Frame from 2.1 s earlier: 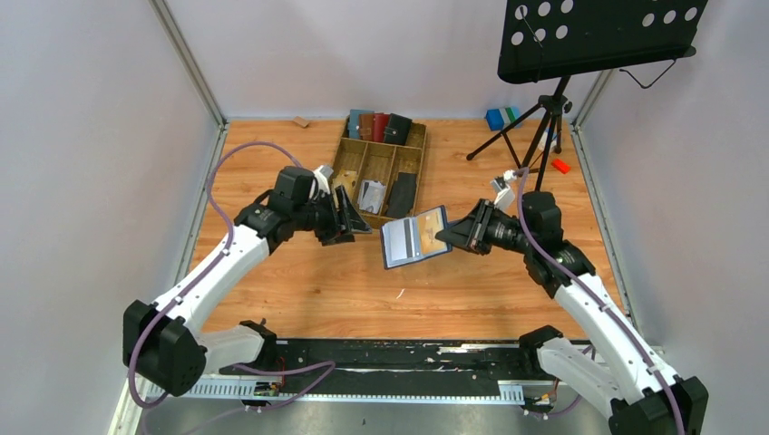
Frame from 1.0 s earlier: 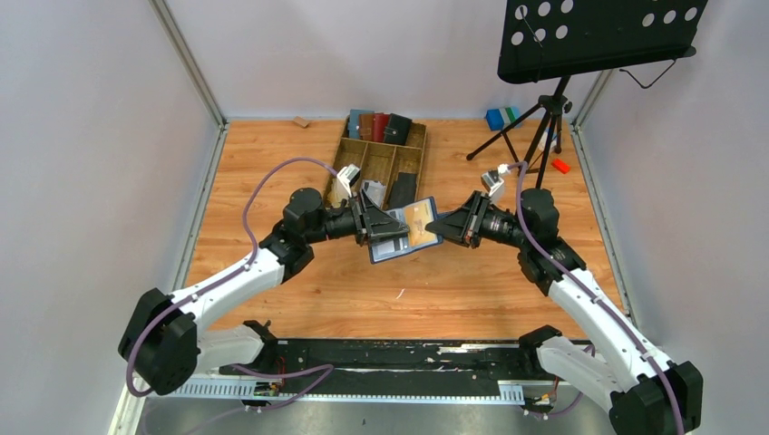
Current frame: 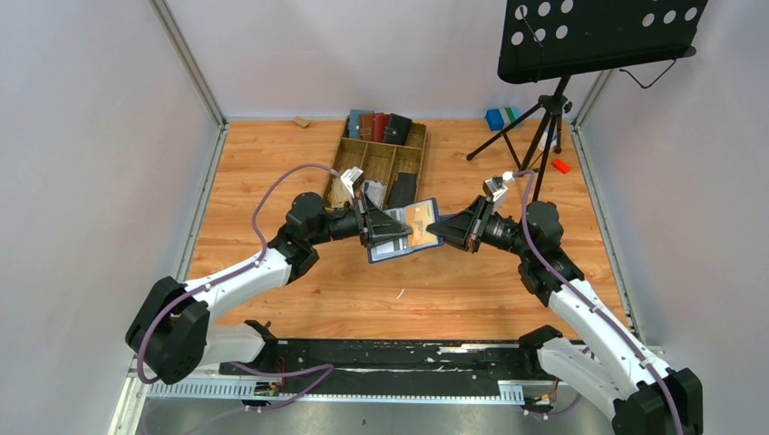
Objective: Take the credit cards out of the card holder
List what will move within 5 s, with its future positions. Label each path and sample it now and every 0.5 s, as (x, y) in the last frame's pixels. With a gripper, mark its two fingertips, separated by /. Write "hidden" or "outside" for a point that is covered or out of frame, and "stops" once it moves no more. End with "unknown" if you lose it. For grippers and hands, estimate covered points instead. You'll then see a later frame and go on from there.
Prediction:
blue card holder: (404, 230) (412, 232) (427, 234) (438, 233) (447, 242) (455, 244) (460, 244) (460, 244) (451, 241) (426, 237) (415, 231)
gold credit card: (421, 224) (421, 228) (393, 219) (362, 202) (342, 187) stops
silver card with dark stripe: (388, 233) (394, 234) (412, 237) (425, 237) (435, 245) (443, 249) (449, 249) (449, 249) (439, 246) (412, 241) (401, 232)
robot's left gripper: (411, 230)/(411, 229) (411, 231)/(411, 231) (389, 224)/(389, 224) (360, 203)/(360, 203) (346, 180)/(346, 180) (346, 177)/(346, 177) (344, 185)/(344, 185) (335, 183)/(343, 184) (327, 170)/(340, 171) (349, 220)/(368, 209) (375, 236)/(382, 224)
robot's right gripper: (427, 229)/(427, 229) (435, 232)/(435, 233) (447, 234)/(447, 234) (454, 232)/(454, 233) (461, 238)/(462, 239) (469, 240)/(470, 241) (473, 241)/(474, 241) (473, 240)/(474, 241) (466, 237)/(467, 237) (443, 230)/(443, 231) (438, 228)/(439, 228)

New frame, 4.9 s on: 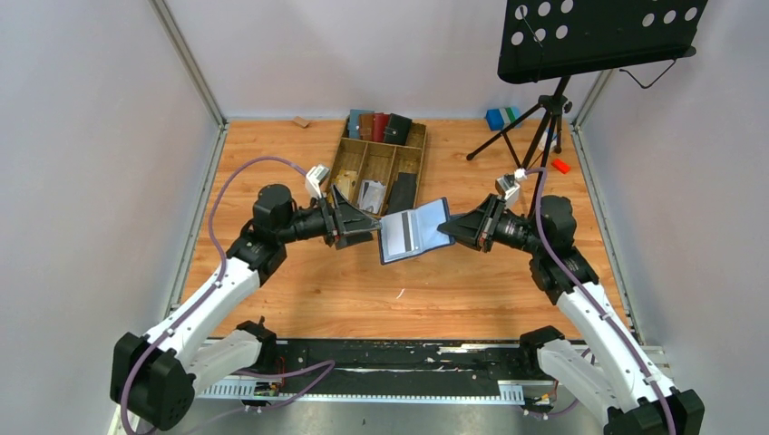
blue card holder: (416, 232) (411, 226) (413, 230) (414, 232) (422, 227) (427, 231) (429, 234) (428, 234) (432, 236) (433, 242) (431, 252)
silver card with dark stripe: (401, 233) (397, 228) (398, 230) (399, 231) (408, 225) (411, 228) (412, 231) (413, 231) (416, 233) (418, 239) (416, 248)
robot's left gripper: (373, 236)/(381, 223) (390, 222)/(391, 219) (393, 222)/(393, 222) (394, 223)/(394, 223) (403, 217)/(403, 217) (409, 223)/(409, 223) (409, 224)/(409, 224) (409, 225)/(409, 224) (415, 227)/(415, 227) (424, 234)/(423, 231) (425, 245)/(424, 241)
robot's right gripper: (439, 228)/(439, 228) (435, 224)/(435, 225) (438, 212)/(443, 218) (441, 208)/(446, 208) (427, 224)/(430, 226) (425, 229)/(427, 230) (424, 230)/(425, 231) (422, 228)/(423, 230) (424, 227)/(428, 232) (430, 236)/(430, 236) (435, 241)/(435, 241)

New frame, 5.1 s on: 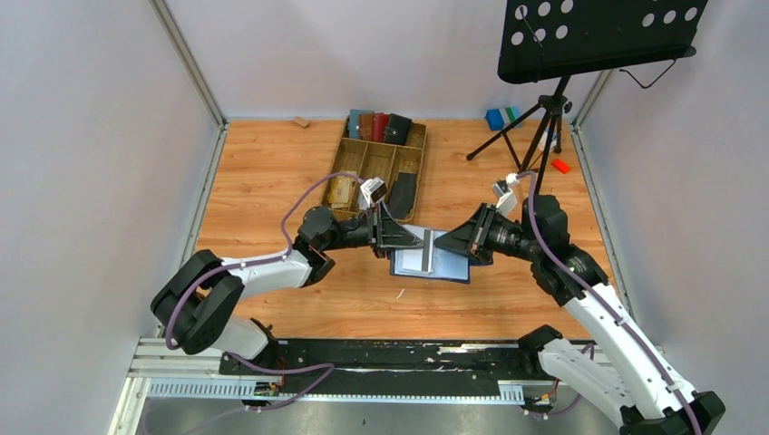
robot's left gripper: (425, 247)/(423, 242) (423, 244)/(423, 243) (425, 243)/(425, 242) (432, 249)/(432, 244) (433, 247)/(433, 244) (427, 235)/(427, 233) (427, 234)/(426, 232) (430, 236)/(430, 234) (433, 235)/(432, 232) (427, 240)/(427, 239) (417, 232)/(417, 231)
robot's right gripper: (436, 241)/(436, 241) (430, 237)/(433, 241) (428, 242)/(428, 242) (434, 248)/(434, 248) (444, 251)/(444, 251) (448, 256)/(448, 256) (440, 249)/(442, 253) (438, 245)/(440, 248) (439, 246)/(439, 246) (440, 255)/(440, 255) (440, 257)/(441, 258)

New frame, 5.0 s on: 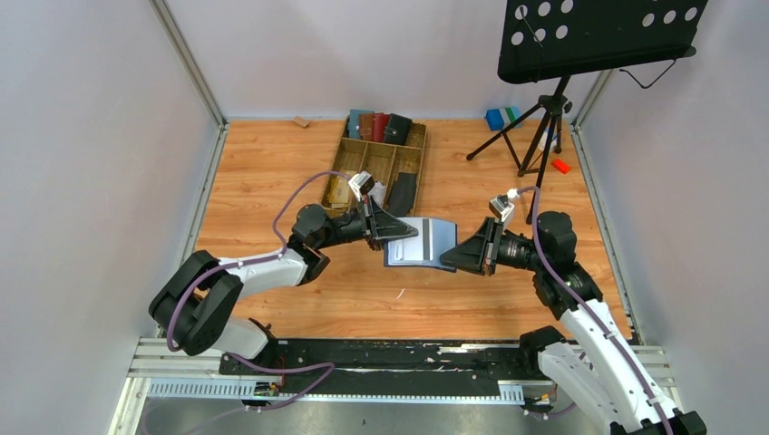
robot's left gripper: (417, 232)/(417, 230) (420, 234)/(420, 233) (420, 237)/(418, 231) (412, 240)/(407, 230) (411, 242)/(411, 242) (406, 242)/(406, 242) (399, 238)/(399, 238) stops
robot's right gripper: (440, 258)/(441, 259) (435, 245)/(436, 248) (427, 250)/(427, 250) (429, 250)/(429, 250) (428, 248)/(428, 248) (428, 250)/(428, 250) (429, 247)/(430, 248) (421, 247)/(421, 250) stops

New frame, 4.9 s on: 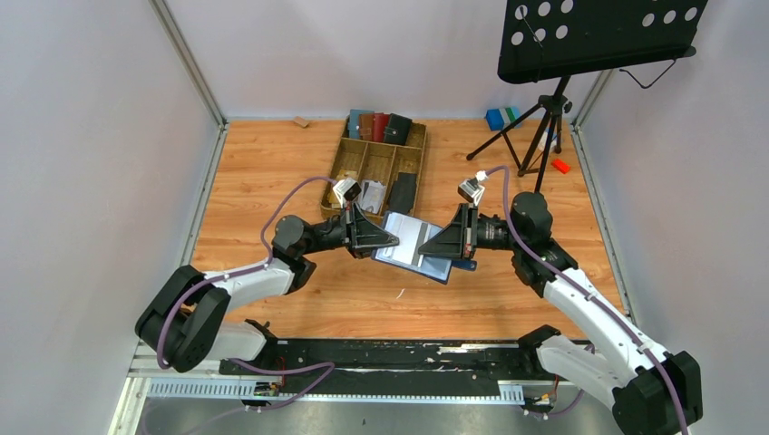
blue card holder: (412, 248) (412, 248) (413, 248) (412, 246) (410, 242) (404, 238) (394, 227) (373, 219) (342, 228) (325, 241) (323, 241)
silver card with dark stripe: (410, 242) (410, 242) (411, 242) (415, 243) (420, 244) (419, 242) (424, 244) (424, 241) (405, 220) (382, 200) (376, 197)
robot's left gripper: (398, 239)/(398, 238) (397, 239)/(397, 239) (397, 239)/(397, 239) (392, 234)/(392, 234) (392, 234)/(392, 234) (390, 232)/(390, 232) (386, 229)/(386, 229) (362, 210)/(362, 210) (331, 240)/(331, 240) (318, 240)/(318, 240) (318, 240)/(318, 240)
robot's right gripper: (420, 250)/(420, 250) (420, 250)/(420, 250) (422, 251)/(422, 251) (428, 253)/(428, 253) (430, 255)/(430, 255) (427, 242)/(426, 245) (428, 244)/(428, 244) (433, 248)/(433, 248) (410, 227)/(410, 227) (384, 191)/(384, 191) (381, 193)/(381, 193)

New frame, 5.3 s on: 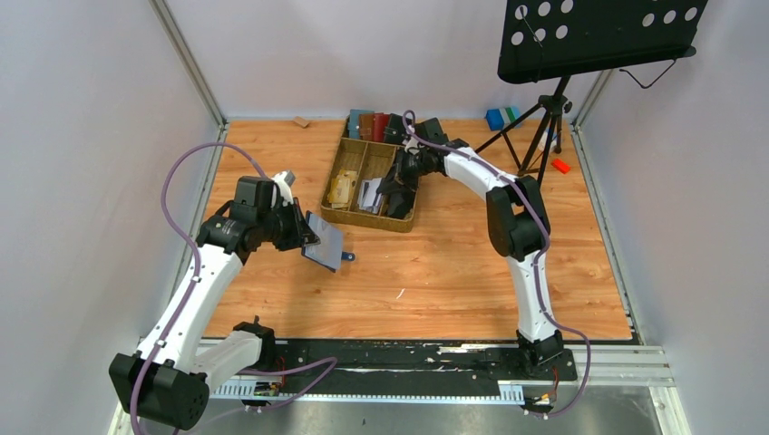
blue card holder: (323, 242) (323, 244) (326, 244) (339, 240) (357, 259) (367, 275) (370, 278) (373, 280) stops
robot's left gripper: (317, 240)/(317, 240) (318, 242)/(318, 242) (320, 242)/(320, 242) (333, 238)/(333, 238) (351, 255)/(351, 255) (358, 272)/(358, 272) (361, 273)/(366, 272) (366, 274)/(370, 273) stops
robot's right gripper: (379, 190)/(379, 190) (377, 186)/(379, 188) (378, 188)/(380, 190) (384, 191)/(385, 192) (386, 242)/(389, 243) (385, 288)/(385, 288) (384, 297)/(384, 297) (384, 298)/(384, 298) (387, 292)/(387, 292) stops

